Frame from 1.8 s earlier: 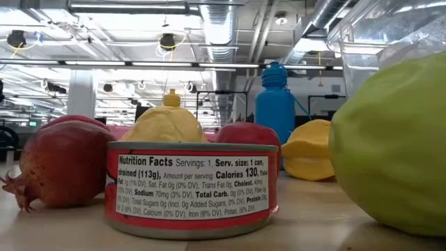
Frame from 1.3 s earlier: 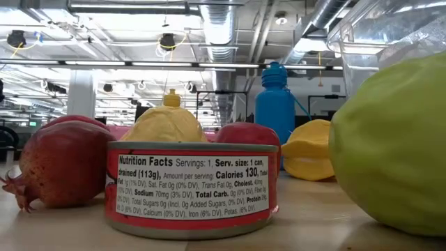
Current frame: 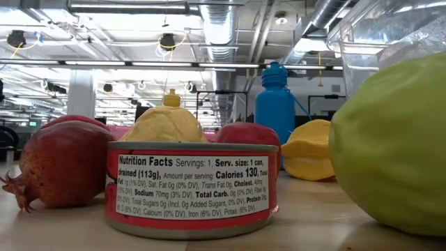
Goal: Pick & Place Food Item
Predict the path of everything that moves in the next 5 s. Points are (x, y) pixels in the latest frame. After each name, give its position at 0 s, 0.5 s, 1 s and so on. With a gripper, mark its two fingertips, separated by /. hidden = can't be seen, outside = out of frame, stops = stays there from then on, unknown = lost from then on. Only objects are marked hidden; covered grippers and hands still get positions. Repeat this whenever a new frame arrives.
robot's left gripper: outside outside outside outside outside (161, 12)/outside (153, 43)/(153, 32) (155, 63)/(156, 55) (151, 74)/(155, 69) (151, 75)/(154, 70) (149, 77)/(152, 73)
robot's right gripper: outside outside outside outside (356, 9)/(356, 10) (318, 65)/(318, 70) (292, 49)/(292, 53) (280, 59)/(280, 62) (275, 73)/(276, 75) (271, 77)/(272, 80) (273, 78)/(274, 82)

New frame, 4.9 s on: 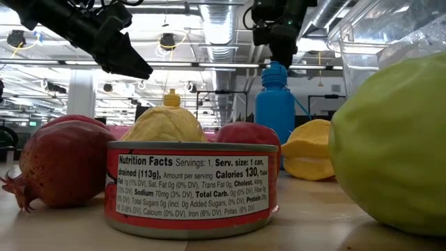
robot's right gripper: (272, 78)/(272, 82) (273, 78)/(273, 82) (272, 78)/(272, 82) (272, 85)/(272, 88) (274, 86)/(274, 87) (278, 84)/(278, 84) (274, 70)/(274, 70) (265, 66)/(265, 71) (264, 71)/(264, 75) (263, 89)/(263, 93) (267, 87)/(267, 89)

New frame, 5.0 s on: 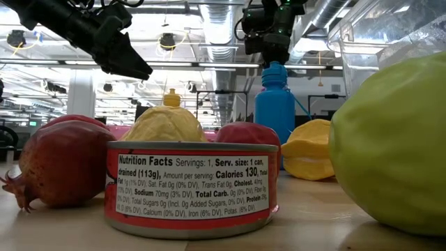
magenta water bottle: (272, 117) (272, 117) (273, 117) (275, 112) (277, 104) (281, 100) (289, 112) (296, 121) (296, 123) stops
robot's right gripper: (267, 87)/(267, 89) (267, 86)/(267, 88) (270, 86)/(270, 87) (266, 63)/(266, 64) (270, 52)/(271, 53) (279, 60)/(279, 60) (288, 76)/(288, 76) (288, 81)/(289, 82) stops

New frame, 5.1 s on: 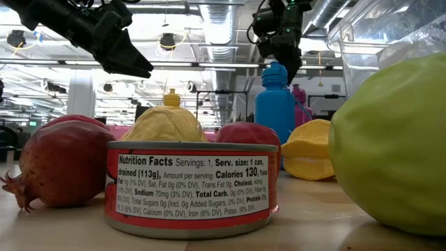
robot's left gripper: (151, 76)/(153, 70) (154, 70)/(158, 66) (156, 68)/(160, 63) (154, 73)/(156, 70) (152, 67)/(153, 62) (148, 64)/(149, 57) (163, 75)/(167, 70) (170, 74)/(176, 75) (165, 84)/(169, 85) (169, 88)/(171, 87) (170, 87)/(173, 86)
robot's right gripper: (281, 82)/(283, 85) (210, 45)/(212, 50) outside outside outside outside (279, 10)/(281, 16) (305, 35)/(305, 39) (303, 48)/(304, 50) stops

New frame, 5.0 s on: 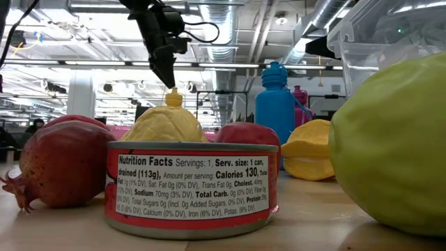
yellow water bottle: (173, 126) (173, 126) (171, 127) (171, 127) (171, 127) (171, 127) (171, 127) (171, 127) (171, 127) (170, 116) (172, 102)
robot's left gripper: (170, 87)/(173, 86) (170, 87)/(174, 87) (180, 62)/(185, 59) (162, 71)/(167, 66) (156, 90)/(163, 84) (155, 97)/(163, 94) (161, 101)/(168, 98) (170, 101)/(178, 98) (172, 102)/(179, 99) (173, 97)/(178, 95) (169, 74)/(174, 71)

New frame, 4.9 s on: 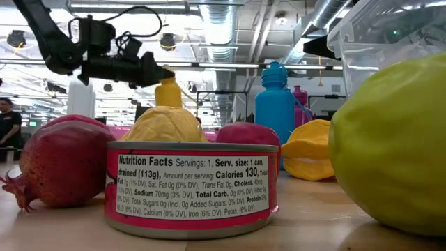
yellow water bottle: (169, 105) (181, 91) (197, 102) (202, 101) (207, 99) (212, 98) (212, 98) (218, 100) (227, 103) stops
pink plastic tub: (164, 142) (164, 142) (164, 142) (164, 142) (164, 142) (164, 142) (164, 142) (166, 141) (171, 132) (175, 123) (174, 124)
robot's left gripper: (169, 77)/(174, 74) (185, 64)/(189, 60) (204, 74)/(207, 71) (216, 70)/(219, 67) (217, 69)/(219, 66) (217, 70)/(219, 66) (217, 70)/(219, 66) (222, 65)/(224, 62) (232, 72)/(234, 68) stops
robot's right gripper: (300, 46)/(301, 48) (281, 28)/(284, 31) (250, 33)/(253, 37) (236, 40)/(237, 45) (221, 52)/(222, 56) (215, 49)/(217, 54) (215, 53)/(216, 57) (217, 55)/(218, 59) (229, 60)/(229, 65) stops

